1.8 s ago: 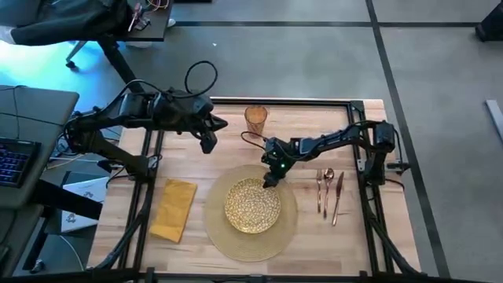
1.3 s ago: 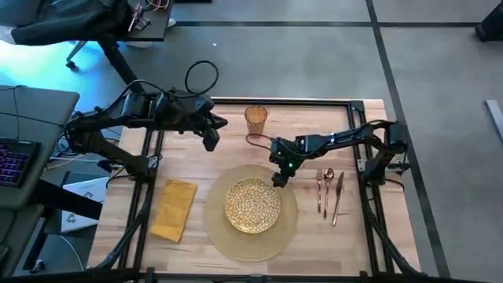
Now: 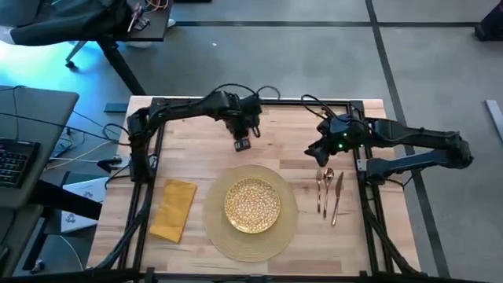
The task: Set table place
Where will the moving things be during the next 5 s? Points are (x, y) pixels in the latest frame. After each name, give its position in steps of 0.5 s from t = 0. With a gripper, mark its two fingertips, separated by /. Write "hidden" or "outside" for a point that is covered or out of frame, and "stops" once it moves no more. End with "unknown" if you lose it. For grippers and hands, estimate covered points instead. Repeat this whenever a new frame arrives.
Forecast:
amber drinking glass: hidden (226, 157) (227, 149) stops
folded yellow napkin: (173, 210) (173, 210) (173, 210) (173, 210) (173, 210) (173, 210) (173, 210) (173, 210) (183, 211) (204, 211) (211, 207)
left gripper: (259, 120)/(247, 126) (234, 155)/(221, 160) (235, 147)/(222, 156) (236, 145)/(223, 154) (238, 145)/(222, 155) (217, 145)/(203, 154) (196, 165)/(183, 169) (186, 186)/(176, 186) (192, 189)/(188, 189) (211, 189)/(207, 189) (216, 186)/(209, 188)
right gripper: (304, 153)/(310, 147) (304, 151)/(307, 144) (304, 150)/(307, 142) (304, 150)/(307, 142) (304, 150)/(306, 142) (303, 150)/(305, 142) (302, 149)/(304, 141) (299, 147)/(302, 139) (296, 143)/(298, 136) stops

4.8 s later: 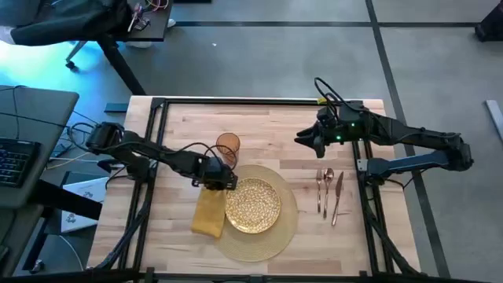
copper fork: (319, 190) (319, 190) (319, 190) (319, 190) (319, 190) (315, 190) (311, 189) (292, 191) (251, 198) (220, 201) (213, 203)
left gripper: (218, 185)/(214, 185) (213, 189)/(201, 192) (209, 217)/(199, 223) (211, 213)/(201, 221) (211, 186)/(204, 192) (208, 178)/(201, 183) (204, 177)/(198, 181) (201, 177)/(195, 180) stops
right gripper: (294, 141)/(296, 134) (295, 141)/(296, 135) (295, 142)/(296, 135) (312, 166)/(318, 164) (315, 181)/(324, 181) (312, 184)/(319, 183) (308, 185)/(313, 184) (289, 188)/(293, 187) (249, 195)/(253, 194) (218, 197)/(222, 197) (212, 196)/(216, 197)

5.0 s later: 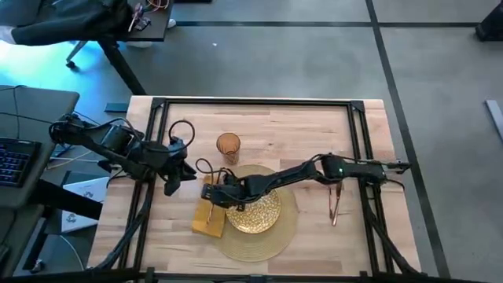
copper spoon: (330, 193) (330, 193) (330, 193) (330, 193) (330, 193) (330, 193) (330, 193) (330, 193) (330, 193) (330, 193) (299, 201)
left gripper: (197, 175)/(192, 179) (197, 175)/(192, 179) (196, 178)/(190, 182) (205, 185)/(199, 189) (214, 192)/(208, 196) (219, 199)/(214, 203) (209, 205)/(205, 209) (207, 203)/(202, 207) (207, 202)/(202, 206) (207, 202)/(202, 206) (196, 201)/(192, 205)
right gripper: (212, 196)/(216, 197) (212, 197)/(219, 199) (221, 197)/(228, 199) (236, 201)/(243, 202) (251, 204)/(258, 205) (269, 206)/(276, 206) (299, 205)/(306, 203) (318, 193)/(326, 192) (325, 188)/(333, 187) (328, 189)/(332, 188) (297, 195)/(301, 194)

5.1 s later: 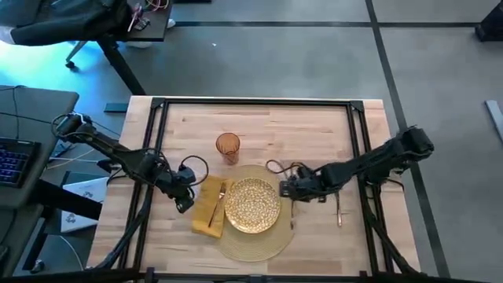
copper spoon: (292, 203) (287, 206) (283, 209) (279, 211) stops
left gripper: (194, 200)/(189, 204) (190, 199)/(185, 203) (186, 197)/(182, 201) (185, 197)/(180, 200) (186, 196)/(181, 200) (187, 195)/(182, 199) (188, 194)/(183, 198) (189, 192)/(184, 196) stops
right gripper: (291, 196)/(295, 196) (286, 199)/(290, 199) (281, 203)/(285, 203) (276, 204)/(282, 205) (288, 198)/(297, 199) (306, 197)/(315, 197) (320, 203)/(329, 202) (329, 210)/(337, 208) (320, 229)/(323, 220) (316, 239)/(316, 228) (321, 238)/(320, 227)

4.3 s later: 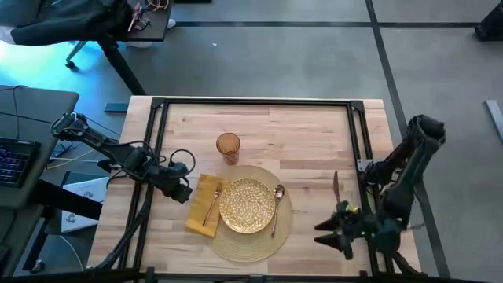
copper table knife: (338, 199) (338, 199) (338, 199) (338, 199) (337, 198) (337, 198) (329, 197) (320, 197) (312, 197) stops
right gripper: (314, 240)/(314, 228) (319, 238)/(318, 227) (324, 237)/(322, 226) (329, 234)/(327, 224) (332, 223)/(333, 218) (335, 213)/(339, 211) (330, 210)/(334, 209) (322, 209)/(326, 208) (318, 208)/(321, 206) (316, 208)/(320, 206) (313, 209)/(317, 206)

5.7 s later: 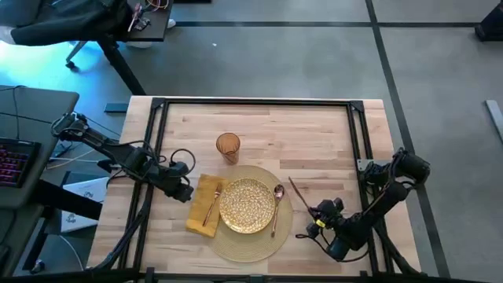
folded yellow napkin: (207, 206) (207, 206) (207, 206) (207, 206) (207, 206) (207, 206) (207, 206) (207, 206) (221, 212) stops
copper fork: (212, 204) (212, 204) (212, 204) (212, 204) (212, 204) (212, 204) (212, 204) (212, 204) (227, 211) stops
copper spoon: (277, 210) (277, 210) (277, 210) (276, 210) (276, 210) (275, 210) (273, 210) (273, 210) (286, 217) stops
copper table knife: (303, 200) (296, 206) (288, 198) (289, 199) (287, 201) (284, 205) (281, 207) (281, 208) (295, 216) stops
gold patterned plate: (247, 205) (247, 205) (247, 205) (247, 205) (247, 205) (247, 205) (247, 205) (247, 205) (261, 212) stops
round woven placemat: (245, 214) (245, 214) (245, 214) (245, 214) (245, 214) (245, 214) (245, 214) (245, 214) (260, 221) stops
left gripper: (193, 189)/(189, 194) (193, 189)/(189, 194) (193, 190)/(189, 196) (193, 191)/(190, 196) (194, 189)/(192, 196) (195, 189)/(193, 196) (195, 189)/(193, 196) (195, 189)/(193, 196) (196, 189)/(194, 194) (199, 185)/(196, 188) (200, 184)/(196, 187)
right gripper: (308, 211)/(312, 208) (300, 217)/(304, 215) (288, 209)/(292, 208) (290, 210)/(294, 208) (288, 212)/(292, 211) (285, 216)/(288, 214) (281, 217)/(286, 216) (279, 218)/(288, 216) (296, 218)/(304, 215) (297, 209)/(305, 206) (289, 212)/(297, 210)

